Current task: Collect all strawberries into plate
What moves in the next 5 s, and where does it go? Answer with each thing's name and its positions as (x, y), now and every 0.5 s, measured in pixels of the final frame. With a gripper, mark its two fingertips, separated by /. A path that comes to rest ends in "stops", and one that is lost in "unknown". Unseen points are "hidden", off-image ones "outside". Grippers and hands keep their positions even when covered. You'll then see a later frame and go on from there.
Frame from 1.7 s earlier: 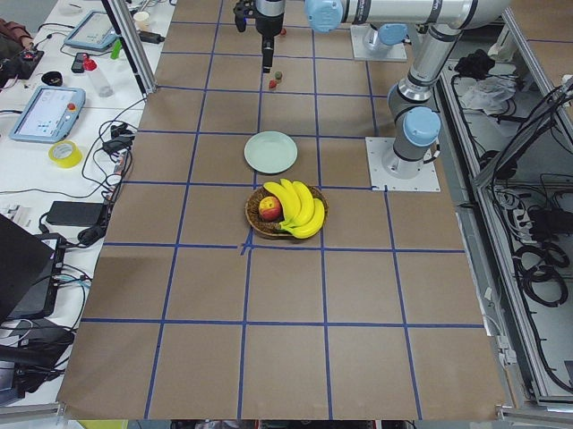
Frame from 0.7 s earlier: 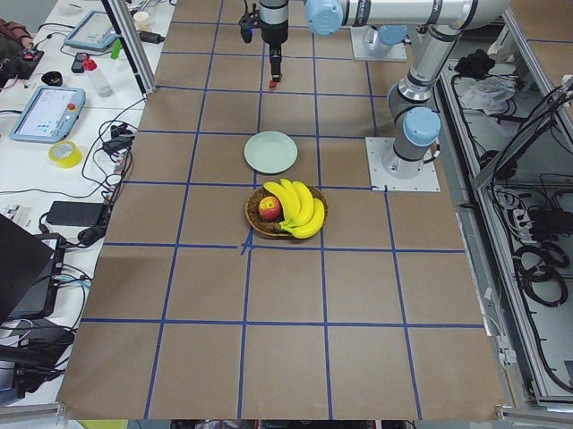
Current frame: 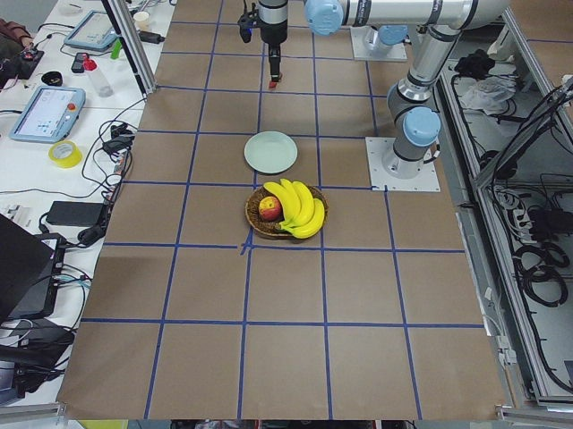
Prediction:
red strawberry: (272, 85) (272, 85) (272, 85) (272, 85) (272, 85) (272, 85) (275, 93) (277, 105) (275, 106) (273, 107) (271, 108)
robot's right gripper: outside (263, 11)/outside (264, 58)/(265, 45) (271, 87)/(271, 74) (273, 91)/(273, 81) (272, 90)/(272, 85) (271, 96)/(272, 93) (278, 108)/(279, 104) (275, 106)/(277, 96) (273, 75)/(275, 63) (277, 74)/(279, 63)

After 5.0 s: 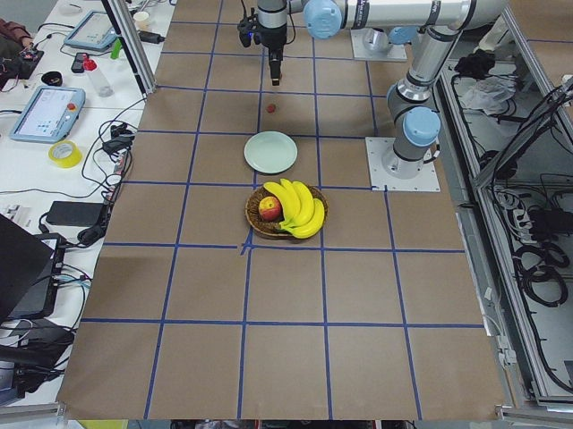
strawberry with green top: (278, 76) hidden hidden (279, 88) (280, 97) (281, 105) stops
robot's right gripper: (277, 74)/(279, 63) (279, 82)/(281, 72) (279, 81)/(280, 76) (277, 86)/(278, 83) (282, 105)/(284, 102) (280, 104)/(284, 96) (272, 67)/(275, 55) (276, 36)/(278, 24) (279, 36)/(279, 26) (285, 39)/(284, 32) (285, 37)/(285, 34)

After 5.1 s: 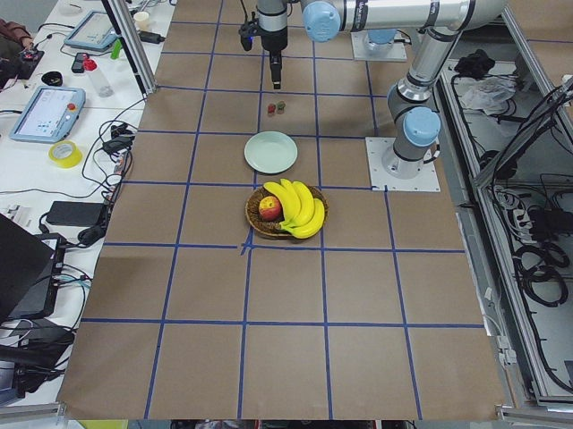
robot's left gripper: (277, 90)/(276, 72) (278, 90)/(277, 72) (278, 90)/(277, 72) (278, 90)/(277, 72) (278, 91)/(277, 74) (278, 94)/(277, 78) (270, 98)/(267, 81) (261, 105)/(255, 87) (267, 104)/(258, 88) (267, 111)/(256, 96) (269, 114)/(258, 100)
robot's right gripper: (284, 40)/(284, 37) (283, 71)/(283, 68) (285, 94)/(286, 92) (282, 97)/(285, 91) (273, 82)/(276, 73) (257, 28)/(260, 18) outside outside stops

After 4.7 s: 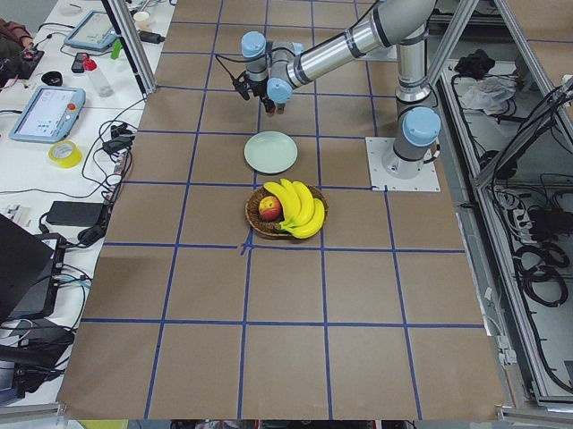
red strawberry: (271, 108) hidden hidden hidden hidden hidden hidden (261, 132) (261, 132) hidden hidden
robot's left gripper: (267, 112)/(256, 98) (271, 115)/(259, 102) (272, 116)/(261, 104) (273, 116)/(264, 107) (274, 115)/(267, 107) (271, 112)/(267, 108) (259, 109)/(256, 104) (257, 126)/(254, 121) (268, 149)/(268, 143) (268, 160)/(268, 154) (266, 162)/(265, 148)

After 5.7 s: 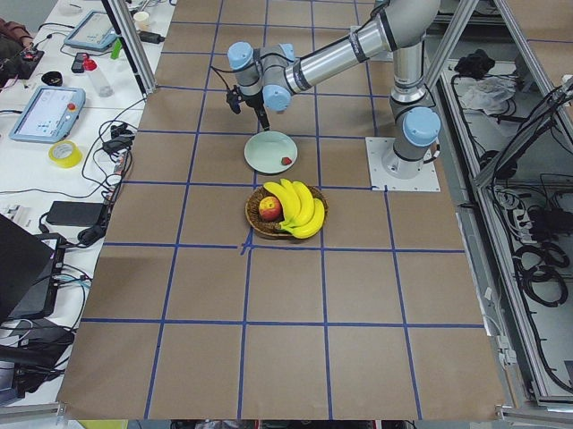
strawberry with green top: hidden (281, 105) (281, 106) (281, 107) (281, 108) (277, 116) (269, 130) (262, 145) (267, 157) (269, 165) (268, 165)
robot's left gripper: (267, 129)/(260, 114) (277, 113)/(271, 98) (280, 116)/(275, 101) (282, 117)/(278, 101) (283, 116)/(280, 106) (279, 112)/(277, 106) (265, 117)/(264, 111) (263, 149)/(264, 142) (269, 158)/(270, 146) (260, 137)/(259, 119) (268, 106)/(260, 89)

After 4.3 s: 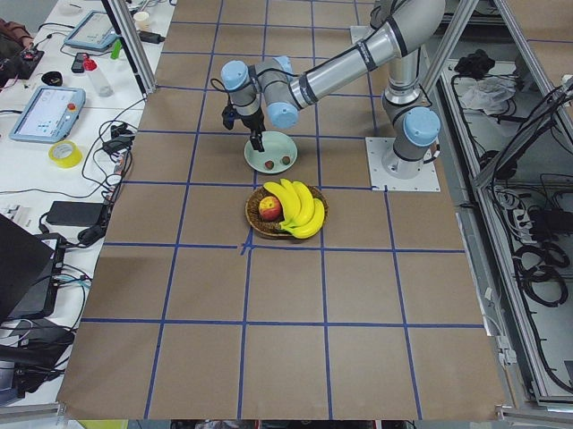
robot's left gripper: (262, 151)/(263, 132) (265, 116)/(259, 99) (274, 95)/(265, 80) (284, 97)/(274, 84) (289, 99)/(280, 88) (284, 95)/(283, 94) (275, 93)/(275, 92) (277, 94)/(273, 84) (274, 107)/(274, 91) stops

